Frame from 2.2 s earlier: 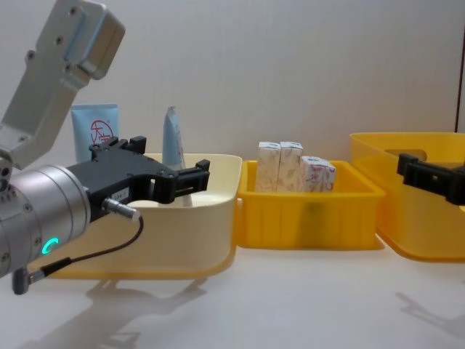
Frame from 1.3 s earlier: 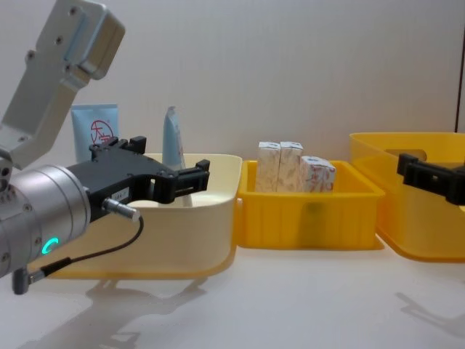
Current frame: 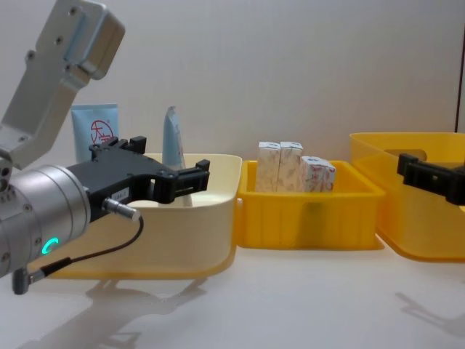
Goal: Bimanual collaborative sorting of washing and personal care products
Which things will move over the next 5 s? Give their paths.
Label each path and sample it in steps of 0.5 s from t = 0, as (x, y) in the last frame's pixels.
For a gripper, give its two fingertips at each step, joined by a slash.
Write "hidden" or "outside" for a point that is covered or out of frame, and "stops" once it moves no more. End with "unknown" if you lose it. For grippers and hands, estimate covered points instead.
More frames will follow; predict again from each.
red-patterned tissue pack: (315, 198) (315, 198) (315, 198) (315, 198) (315, 198) (315, 198) (315, 198) (315, 198) (314, 198) (312, 194) (310, 168)
right gripper: (402, 164)/(464, 163) (385, 159)/(449, 158) (359, 152)/(425, 151) (319, 118)/(381, 122) (291, 111)/(350, 115) (286, 136)/(345, 138) (283, 154)/(342, 156) (279, 166)/(337, 168) (284, 171)/(329, 173) (290, 169)/(323, 171) (291, 144)/(324, 146)

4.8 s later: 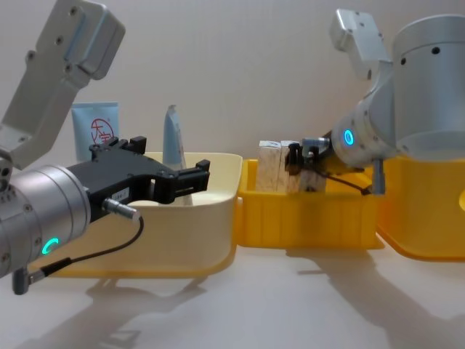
red-patterned tissue pack: (311, 188) (308, 139) (357, 78) (425, 58) (444, 79) hidden hidden hidden hidden hidden hidden
left gripper: (140, 147)/(204, 174) (140, 147)/(204, 174) (140, 147)/(204, 174) (140, 147)/(204, 174) (140, 147)/(204, 174) (140, 147)/(204, 174) (142, 144)/(206, 172) (151, 127)/(212, 156) (142, 121)/(203, 147) (142, 130)/(200, 152) (144, 138)/(195, 156)
right gripper: (290, 164)/(323, 166) (293, 115)/(326, 117) (343, 55)/(377, 56) (410, 37)/(445, 37) (425, 60)/(463, 61) (415, 70)/(464, 72) (406, 77)/(464, 80) stops

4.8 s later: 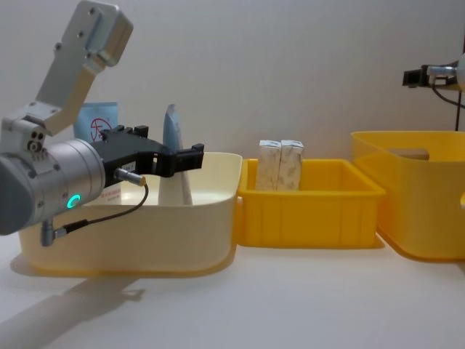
blue and white tube: (174, 177) (169, 176) (164, 175) (162, 174) (162, 167) (174, 94) (185, 29) (197, 0) (199, 0) (201, 0) (203, 0)
left gripper: (143, 136)/(199, 156) (146, 141)/(190, 155) (148, 147)/(181, 154) (149, 146)/(179, 153) (151, 138)/(180, 145) (164, 61)/(192, 66) (174, 0)/(201, 4) outside outside outside outside
right gripper: (406, 79)/(464, 81) (406, 79)/(464, 81) (406, 79)/(464, 81) (406, 79)/(464, 81) (406, 79)/(464, 81) (406, 79)/(464, 81) (403, 78)/(462, 80) (387, 74)/(447, 72) (356, 77)/(412, 70) (325, 80)/(377, 68) (288, 88)/(336, 69)

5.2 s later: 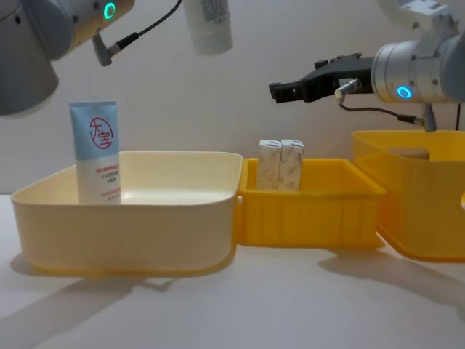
blue and white tube: (203, 0) (208, 0) (217, 0) (226, 0) (233, 2) (238, 12) (235, 17) (235, 17) (235, 17) (234, 16) (273, 9)
left gripper: outside outside outside outside outside (222, 0)/(249, 0) (225, 0)/(252, 0) (225, 0)/(253, 0) (217, 0)/(259, 0) (207, 0)/(268, 0) (207, 0)/(268, 0)
right gripper: (272, 92)/(318, 71) (261, 95)/(304, 73) (235, 92)/(277, 73) (222, 81)/(264, 63) (212, 75)/(255, 58) (201, 71)/(242, 55) (202, 65)/(229, 55) (201, 63)/(226, 55) (201, 63)/(226, 55) (201, 62)/(225, 53) (239, 55)/(265, 46)

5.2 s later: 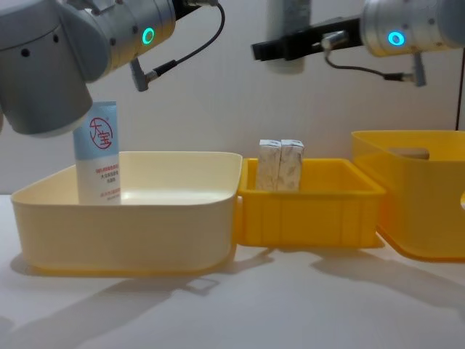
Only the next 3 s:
blue and white tube: (289, 7) (355, 0) (419, 8) (460, 23) (461, 53) (455, 75) hidden
right gripper: (255, 52)/(280, 44) (318, 44)/(347, 38) (385, 54)/(415, 49) (432, 72)/(459, 68) (440, 100)/(464, 96) (428, 119)/(464, 116) (419, 127)/(464, 123)

